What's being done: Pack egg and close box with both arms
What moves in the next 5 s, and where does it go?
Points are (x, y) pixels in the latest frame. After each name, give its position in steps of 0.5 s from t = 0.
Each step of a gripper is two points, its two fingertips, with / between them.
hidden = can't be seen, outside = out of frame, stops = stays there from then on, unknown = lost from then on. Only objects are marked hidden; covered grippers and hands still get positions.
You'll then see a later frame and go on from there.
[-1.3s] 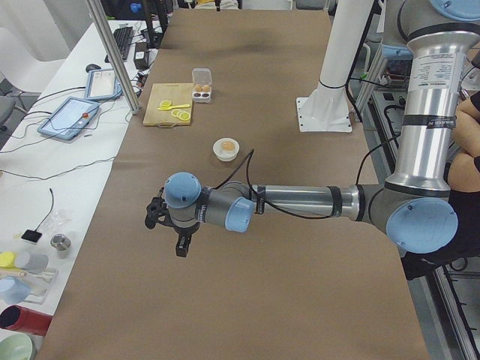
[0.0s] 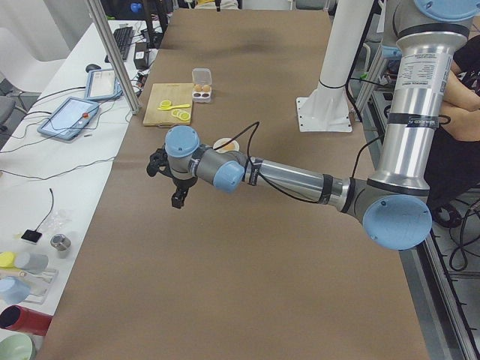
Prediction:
robot's left gripper: (181, 204)/(191, 182) (189, 181)/(199, 162) (198, 166)/(208, 149) (212, 151)/(221, 135) (223, 144)/(228, 130) (224, 146)/(227, 133) (223, 148)/(226, 135) (224, 150)/(227, 138) (227, 151)/(230, 140) stops

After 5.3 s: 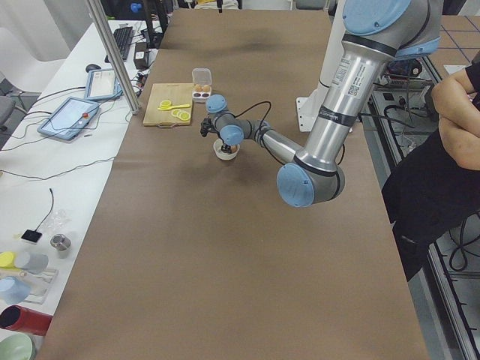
brown egg: (232, 148) (232, 148) (232, 148) (232, 148) hidden hidden hidden (197, 72) (197, 75) (197, 78) (197, 81)
robot's left gripper: (230, 153)/(232, 144) (230, 153)/(232, 146) (229, 155)/(231, 147) (224, 148)/(227, 140) (217, 133)/(220, 125) (204, 106)/(207, 97) (195, 88)/(196, 80) (198, 78)/(200, 70) (202, 78)/(203, 70) (200, 80)/(201, 72) (196, 88)/(197, 80)

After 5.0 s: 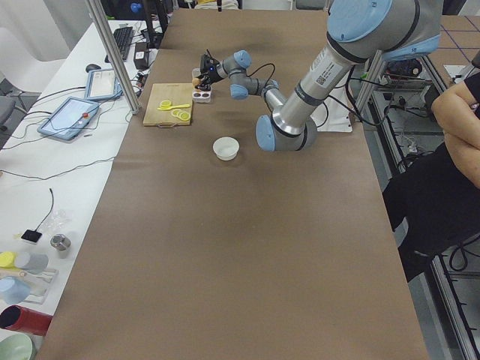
brown egg: (197, 81) (198, 81) (199, 81) (201, 82) (199, 81) (198, 82) (202, 88) (206, 93) stops
robot's left gripper: (196, 88)/(196, 80) (194, 89)/(194, 82) (196, 89)/(197, 82) (201, 88)/(202, 81) (199, 87)/(200, 80) (197, 87)/(197, 80) (197, 87)/(198, 77) (197, 88)/(199, 74) (194, 90)/(197, 77) (181, 107)/(187, 93) (165, 129)/(173, 114)
robot's right gripper: (220, 12)/(220, 5) (220, 11)/(220, 5) (220, 11)/(221, 5) (221, 11)/(221, 5) (221, 11)/(221, 5) (222, 11)/(222, 5) (222, 11)/(222, 5) (222, 11)/(222, 5) (222, 11)/(222, 4) (223, 20)/(221, 13) (229, 36)/(225, 30)

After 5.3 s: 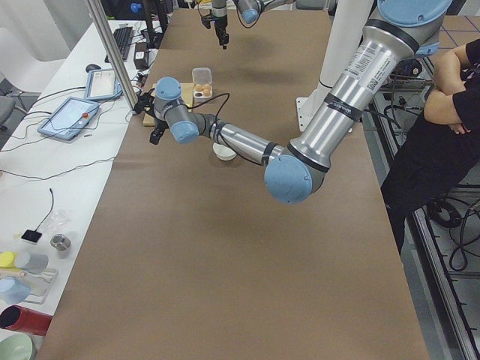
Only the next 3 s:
robot's left gripper: (156, 143)/(167, 127) (150, 165)/(163, 149) (149, 172)/(163, 157) (149, 177)/(162, 162) (145, 182)/(159, 166) (141, 210)/(155, 188) (146, 240)/(159, 215)
robot's right gripper: (225, 50)/(221, 45) (217, 61)/(213, 58) (207, 69)/(203, 67) (208, 78)/(204, 75) (207, 70)/(200, 65) (200, 37)/(197, 31) (197, 20)/(197, 13)

